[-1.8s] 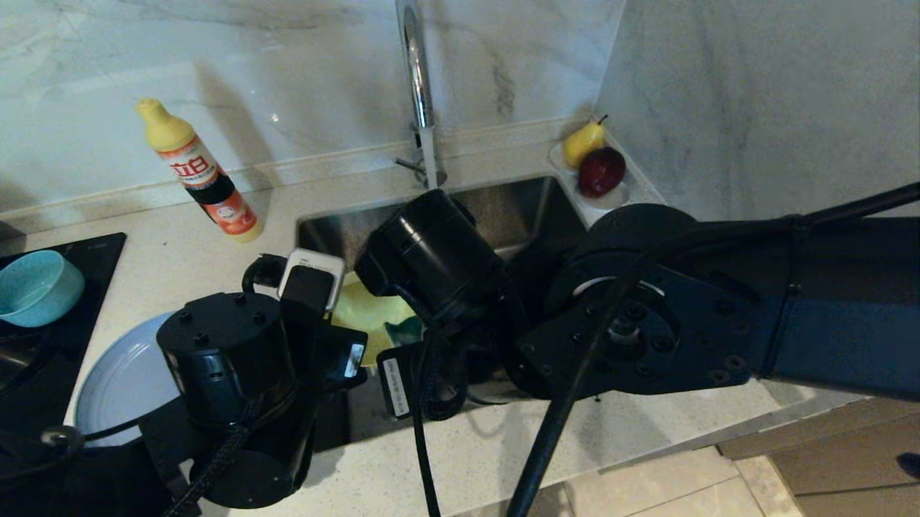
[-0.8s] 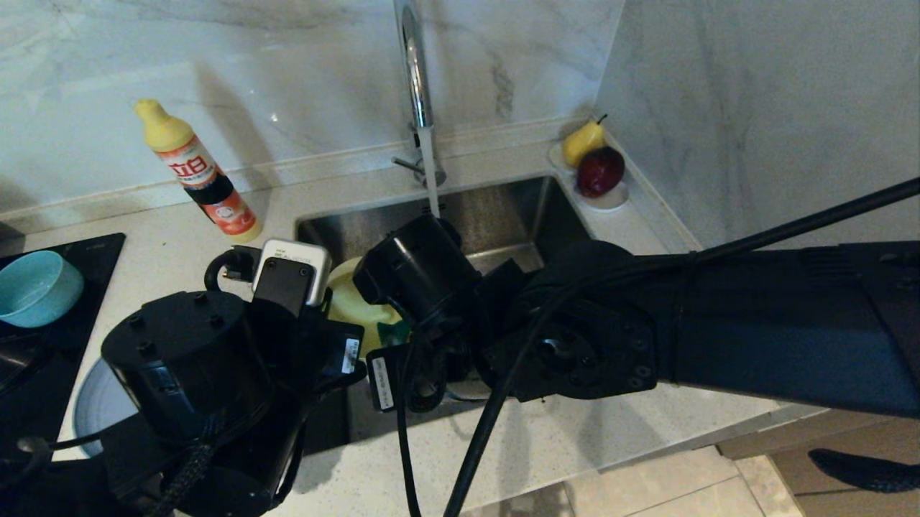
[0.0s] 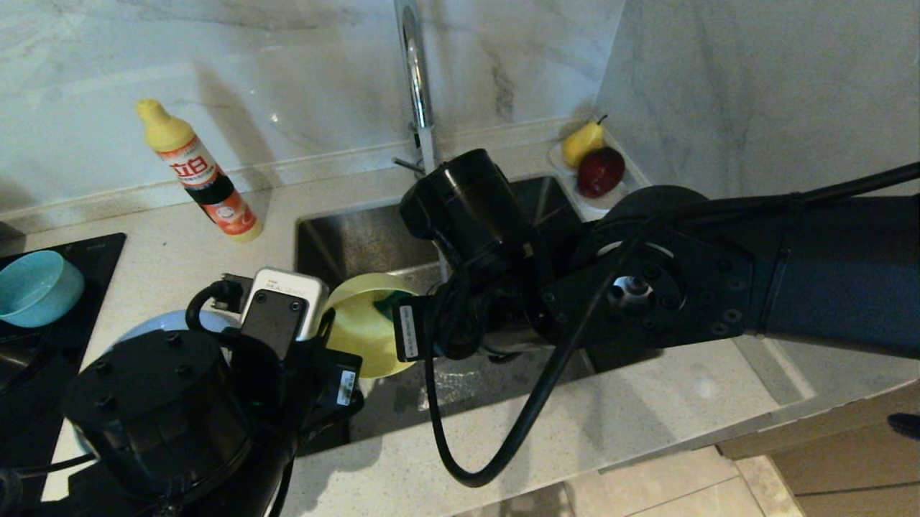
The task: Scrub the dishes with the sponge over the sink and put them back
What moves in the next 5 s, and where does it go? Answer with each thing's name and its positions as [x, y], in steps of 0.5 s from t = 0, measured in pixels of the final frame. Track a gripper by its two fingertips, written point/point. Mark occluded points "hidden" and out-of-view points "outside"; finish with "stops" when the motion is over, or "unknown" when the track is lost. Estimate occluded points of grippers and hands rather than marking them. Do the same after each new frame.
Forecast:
yellow bowl: [372, 325] [378, 327] [374, 333] [364, 318] [356, 308] [379, 317] [412, 313] [420, 301] [428, 290] stops
yellow-green sponge: [398, 312] [402, 309] [401, 318] [410, 335] [453, 331] [556, 278] [647, 231] [682, 222] [713, 216] [724, 225] [755, 217]
robot's left gripper: [325, 315]/[326, 315] [325, 324]/[326, 325] [324, 325]/[325, 325] [320, 307]/[321, 307] [294, 293]/[296, 293] [341, 309]/[342, 310] [380, 326]/[381, 325] [382, 326]/[383, 326] [399, 311]/[399, 311] [407, 297]/[408, 296] [399, 306]/[399, 306]
robot's right gripper: [408, 337]/[410, 337] [424, 311]/[425, 311] [419, 326]/[421, 326] [407, 373]/[409, 372] [433, 390]/[435, 389] [562, 285]/[563, 285] [648, 249]/[650, 250] [683, 234]/[684, 235] [700, 235]/[701, 236] [702, 251]/[703, 252] [746, 239]/[746, 240]

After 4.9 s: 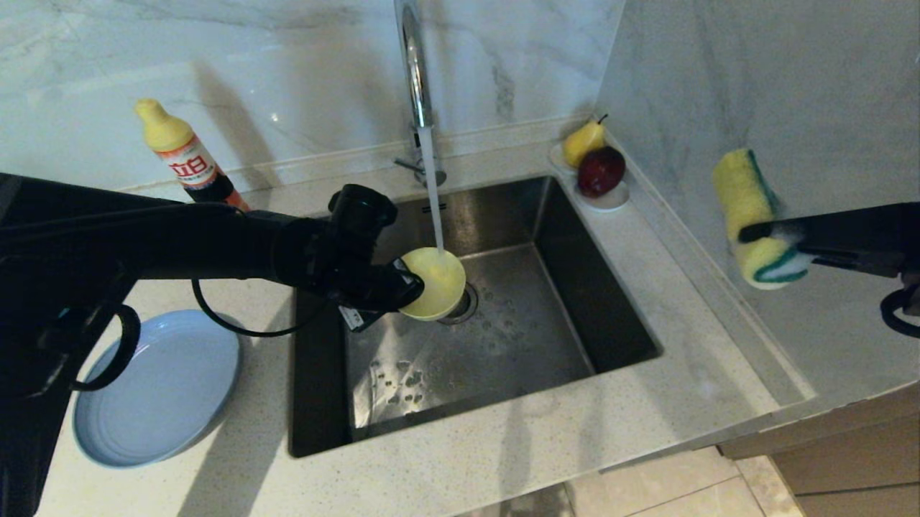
yellow bowl: [428, 283] [414, 281] [402, 267] [407, 244] [412, 249] [386, 227] [358, 198] [332, 164] [307, 181] [282, 201] [211, 227]
yellow-green sponge: [756, 218] [750, 207] [730, 200] [730, 181] [738, 169] [738, 168] [737, 169] [735, 172] [740, 174] stops
robot's left gripper: [401, 307]/[402, 306] [383, 308]/[383, 307] [374, 292]/[375, 291] [379, 268]/[380, 268] [389, 266]/[389, 266] [357, 245]/[358, 245] [312, 193]/[313, 193] [288, 163]/[289, 163] [298, 194]/[299, 194] [302, 245]/[303, 245] [172, 263]/[173, 262]
robot's right gripper: [740, 240]/[741, 241] [741, 219]/[741, 220] [714, 218]/[715, 219] [712, 200]/[712, 201] [719, 187]/[720, 189] [721, 185]/[721, 187] [721, 188]/[721, 189] [718, 191]/[718, 192] [723, 187]/[723, 189] [728, 187]/[728, 188] [723, 202]/[723, 204]

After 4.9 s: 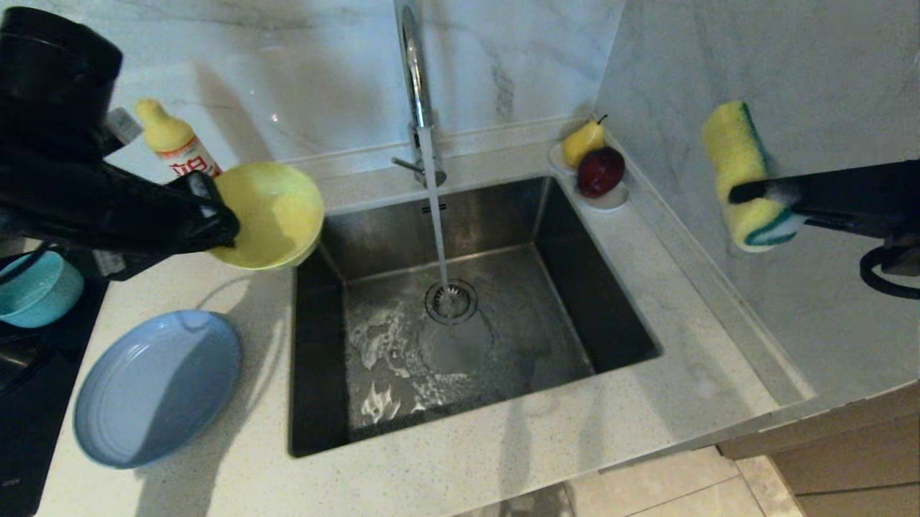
yellow bowl: [263, 215] [78, 261] [3, 325] [3, 364] [1, 401] [4, 391] stops
yellow-green sponge: [749, 177] [724, 189] [712, 195] [708, 199] [704, 201] [698, 208] [697, 208] [700, 208] [697, 209] [693, 212] [690, 215]
robot's left gripper: [224, 244]/[225, 244] [23, 301]/[25, 300] outside outside outside outside outside outside [6, 423]/[7, 422] [7, 471]/[49, 448] [5, 499]/[82, 457]
robot's right gripper: [730, 198]/[730, 199] [709, 207]/[709, 208] [697, 214]/[698, 215] [692, 219]/[692, 220] [689, 220]/[689, 222] [682, 227]/[683, 228] [681, 229]/[682, 230] [684, 227]/[684, 228] [681, 230]/[681, 231] [678, 231]/[678, 232] [674, 235]/[674, 236]

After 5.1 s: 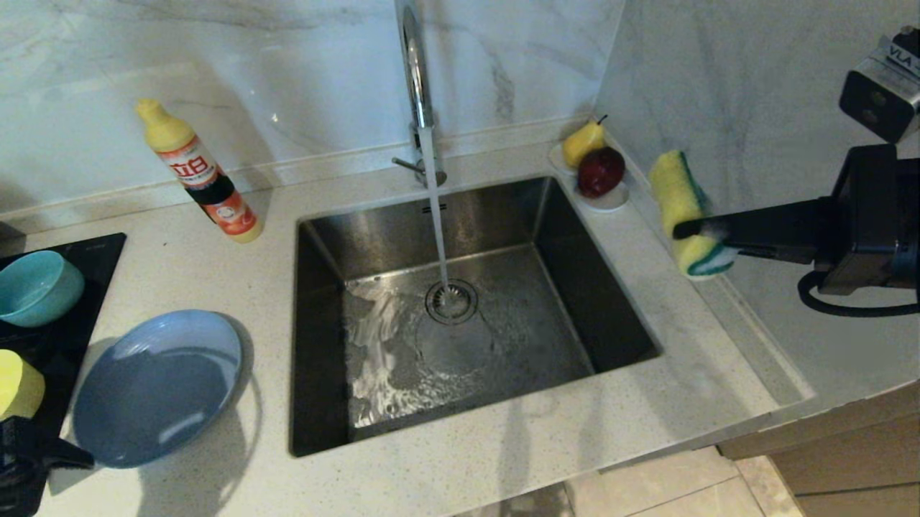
blue plate: [158, 388] [158, 388] [158, 388] [158, 388] [158, 388] [158, 388] [163, 384] [168, 371] [165, 353] [185, 296] [292, 261]
yellow-green sponge: [690, 215] [688, 216] [684, 220] [680, 224] [680, 224] [680, 224] [677, 225] [678, 224] [683, 220] [678, 224] [668, 230]
robot's left gripper: [8, 504]/[87, 462] [34, 505]/[115, 456] [52, 499]/[129, 446] [63, 469]/[130, 412] [71, 451]/[132, 394] [81, 447]/[138, 390] [94, 440]/[130, 405] [106, 421]/[107, 421] [86, 393]/[87, 393] [105, 339]/[106, 338] [220, 292]/[220, 292]
robot's right gripper: [674, 235]/[674, 236] [673, 235]/[674, 236] [669, 239]/[669, 240] [664, 244]/[664, 245] [664, 245]/[664, 245] [663, 244]/[664, 245] [661, 247]/[661, 248] [663, 243]/[663, 244] [666, 240]/[667, 241] [662, 246]/[662, 246] [654, 251]/[655, 252]

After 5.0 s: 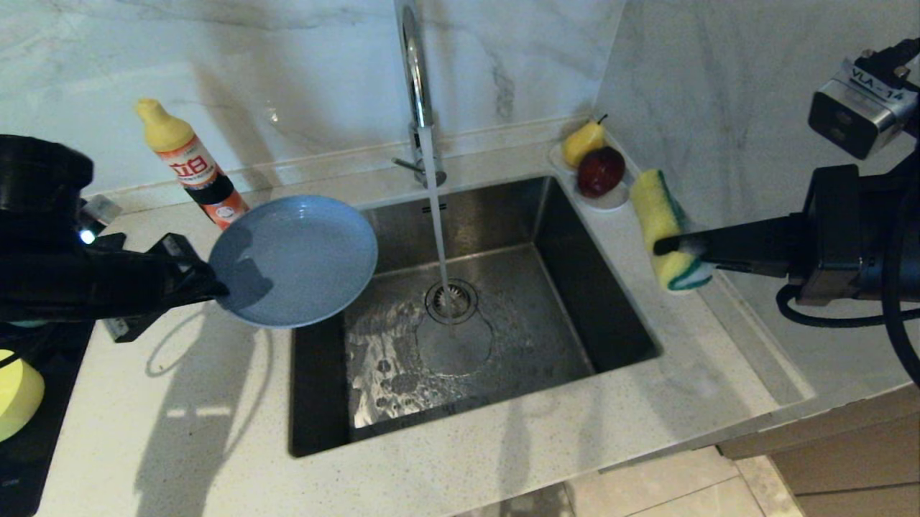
blue plate: [292, 261] [389, 261] [412, 276] [431, 293] [420, 293] [341, 251] [304, 215] [279, 198] [302, 277] [333, 381] [375, 385]
yellow-green sponge: [668, 230] [668, 230] [667, 231] [665, 233] [666, 233] [672, 229] [666, 234] [661, 238] [675, 235] [704, 239] [672, 275]
robot's left gripper: [220, 292]/[220, 292] [323, 280]/[324, 280] [366, 284]/[367, 284] [396, 303]/[396, 303] [349, 294]/[350, 294] [251, 245]/[252, 245] [192, 196]/[193, 196] [183, 182]/[185, 182] [214, 255]/[216, 255] [233, 355]/[234, 355] [283, 329]/[285, 329]
robot's right gripper: [654, 251]/[655, 252] [653, 251]/[654, 252] [649, 257]/[650, 258] [649, 257]/[650, 258] [652, 253]/[653, 254] [656, 250]/[657, 251] [651, 256]/[651, 257] [647, 260]/[647, 261] [659, 254]/[660, 255] [699, 260]/[699, 260] [668, 308]/[668, 307]

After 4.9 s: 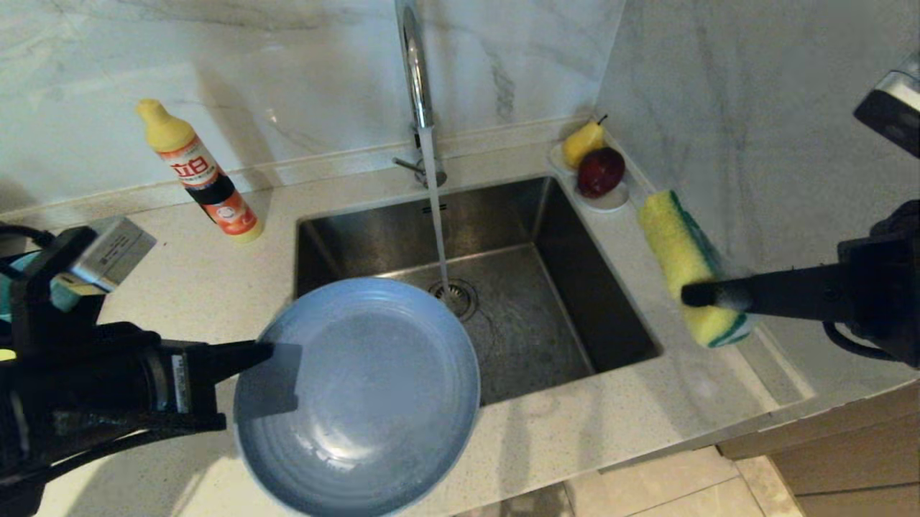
blue plate: [356, 398] [418, 355] [452, 338] [464, 329] [477, 321] [487, 311] [484, 304] [471, 300] [460, 287] [458, 277] [462, 295]
yellow-green sponge: [693, 269] [613, 296] [530, 334] [498, 332] [466, 330] [442, 326] [466, 291] [498, 270] [499, 280] [462, 304] [444, 282]
robot's left gripper: [264, 348]/[265, 348] [327, 301]/[328, 301] [357, 291]/[358, 291] [373, 282]/[374, 282] [386, 280]/[387, 280] [388, 266]/[389, 266] [382, 264]/[383, 264] [373, 266]/[374, 266] [354, 245]/[355, 245] [359, 245]/[360, 245] [363, 257]/[364, 257]
robot's right gripper: [685, 299]/[685, 299] [603, 334]/[604, 333] [519, 362]/[520, 362] [479, 332]/[480, 331] [459, 328]/[461, 327] [432, 358]/[433, 357] [462, 319]/[464, 318] [493, 273]/[494, 273] [504, 298]/[505, 297] [454, 338]/[456, 337] [426, 313]/[428, 313]

